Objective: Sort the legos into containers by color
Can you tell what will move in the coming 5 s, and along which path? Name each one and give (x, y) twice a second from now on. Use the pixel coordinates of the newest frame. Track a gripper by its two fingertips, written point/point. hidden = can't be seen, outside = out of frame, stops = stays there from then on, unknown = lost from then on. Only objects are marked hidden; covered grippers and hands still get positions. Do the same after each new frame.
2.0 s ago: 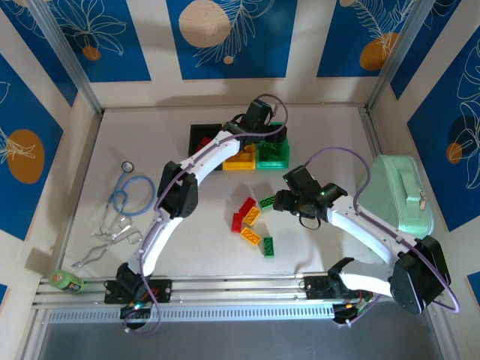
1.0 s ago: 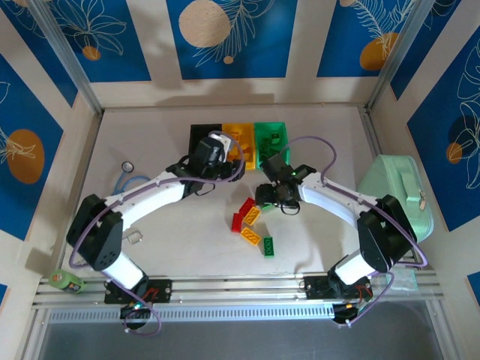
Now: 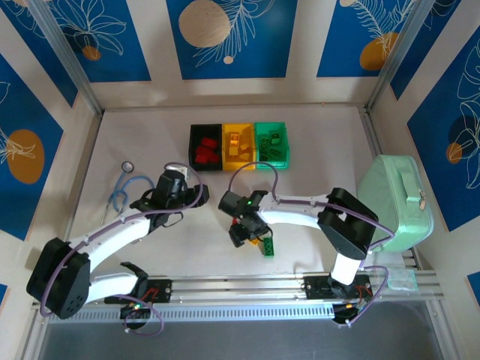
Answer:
yellow lego brick: (251, 236) (249, 238) (244, 202) (240, 167) (239, 150) (238, 153) stops
robot's left gripper: (188, 192)/(204, 190) (186, 191)/(202, 189) (186, 191)/(202, 189) (176, 206)/(193, 204) (174, 210)/(190, 208) (177, 212)/(193, 210) (191, 211)/(208, 212) (215, 214)/(233, 219) (227, 220)/(242, 224) (227, 220)/(236, 222) (222, 206)/(230, 207)
robot's right gripper: (241, 240)/(256, 232) (245, 239)/(252, 234) (235, 207)/(243, 204) (235, 162)/(243, 161) (236, 140)/(244, 139) (232, 141)/(250, 140) (232, 147)/(252, 144) (249, 165)/(270, 164) (257, 180)/(277, 180) (259, 184)/(279, 185) (261, 186)/(281, 187)

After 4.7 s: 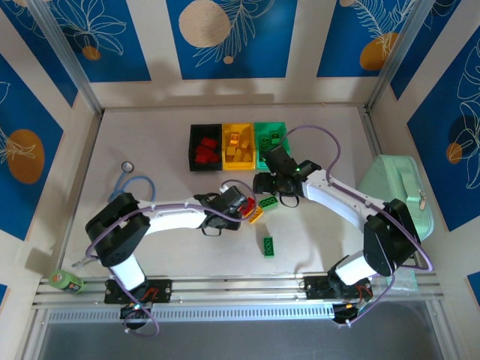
green lego brick: (269, 247) (269, 247) (269, 247) (269, 247) (269, 247) (269, 247) (269, 247) (268, 245) (265, 211) (267, 163) (265, 141)
robot's left gripper: (227, 218)/(235, 220) (213, 192)/(221, 193) (200, 152)/(208, 151) (199, 138)/(208, 137) (196, 140)/(210, 138) (190, 147)/(204, 145) (186, 157)/(200, 154) (183, 166)/(196, 163) (184, 180)/(197, 178) (186, 200)/(199, 199) (184, 205)/(197, 204)
robot's right gripper: (261, 186)/(281, 187) (262, 188)/(282, 190) (263, 195)/(284, 197) (266, 197)/(286, 198) (265, 198)/(285, 200) (261, 216)/(281, 215) (260, 243)/(279, 242) (263, 249)/(274, 248) (260, 213)/(269, 213) (264, 161)/(271, 162) (261, 138)/(268, 139)

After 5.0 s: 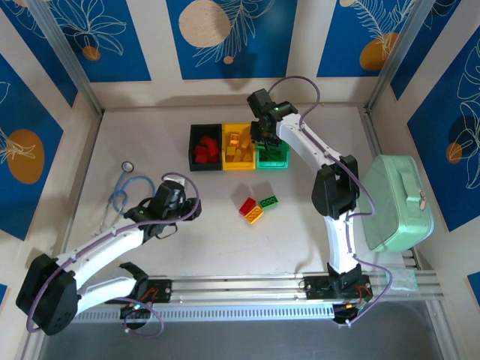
green lego brick: (265, 141) (274, 139) (278, 141) (279, 141) (278, 142) (276, 143) hidden (273, 141) stops
red lego brick: (247, 206) (247, 206) (247, 206) (247, 206) (247, 206) (247, 206) (247, 206) (247, 206) (247, 206) (247, 206) (237, 202)
robot's left gripper: (184, 205)/(197, 204) (182, 205)/(195, 205) (183, 206)/(196, 205) (183, 206)/(196, 205) (183, 204)/(196, 203) (185, 204)/(198, 204) (194, 205)/(208, 205) (211, 201)/(225, 203) (230, 199)/(244, 202) (236, 204)/(248, 206) (234, 200)/(242, 201)
robot's right gripper: (261, 140)/(268, 141) (277, 136)/(284, 137) (279, 140)/(286, 142) (283, 139)/(290, 141) (278, 139)/(287, 140) (265, 147)/(281, 148) (247, 157)/(265, 155) (244, 189)/(262, 184) (270, 203)/(289, 202) (281, 204)/(300, 206) (279, 203)/(298, 206)

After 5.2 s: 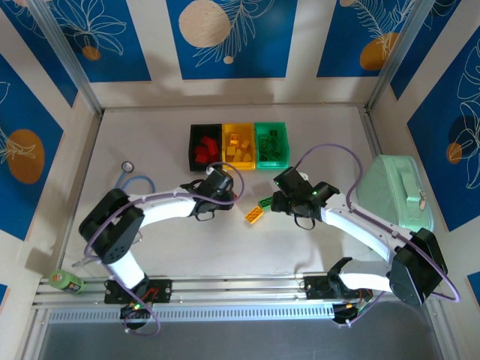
red lego brick: (230, 199) hidden hidden hidden (199, 137) (201, 139) (202, 142) stops
yellow lego brick: (254, 214) (254, 214) (254, 214) (254, 214) (254, 214) (253, 216) (245, 207) (235, 173) (235, 145) stops
robot's left gripper: (219, 198)/(229, 199) (220, 196)/(235, 199) (222, 198)/(233, 201) (219, 193)/(227, 195) (198, 131)/(205, 131) (195, 136)/(210, 135) (173, 149)/(190, 147) (186, 205)/(203, 207) (209, 214)/(227, 222) (257, 194)/(272, 209) (268, 196)/(277, 207)
robot's right gripper: (279, 203)/(298, 206) (277, 205)/(296, 207) (278, 203)/(296, 206) (278, 203)/(297, 206) (258, 209)/(278, 210) (244, 210)/(262, 212) (248, 213)/(255, 214) (230, 136)/(237, 137) (226, 130)/(248, 131) (258, 136)/(286, 139) (284, 169)/(310, 176)

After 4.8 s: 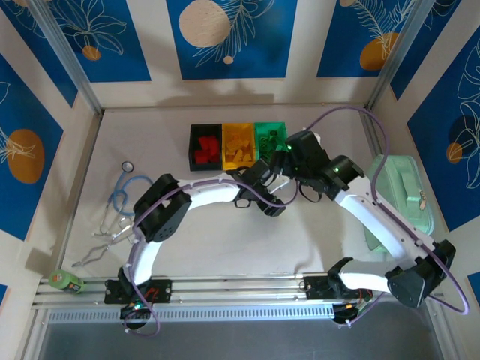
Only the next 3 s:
robot's left gripper: (268, 193)/(280, 208) (270, 193)/(274, 198) (282, 130)/(287, 133) (264, 125)/(280, 135) (221, 128)/(245, 140) (137, 187)/(166, 190) (133, 177)/(160, 176)
robot's right gripper: (278, 161)/(305, 167) (296, 175)/(322, 184) (312, 177)/(338, 192) (301, 182)/(328, 194) (282, 198)/(309, 196) (312, 185)/(339, 188) (309, 173)/(334, 175)

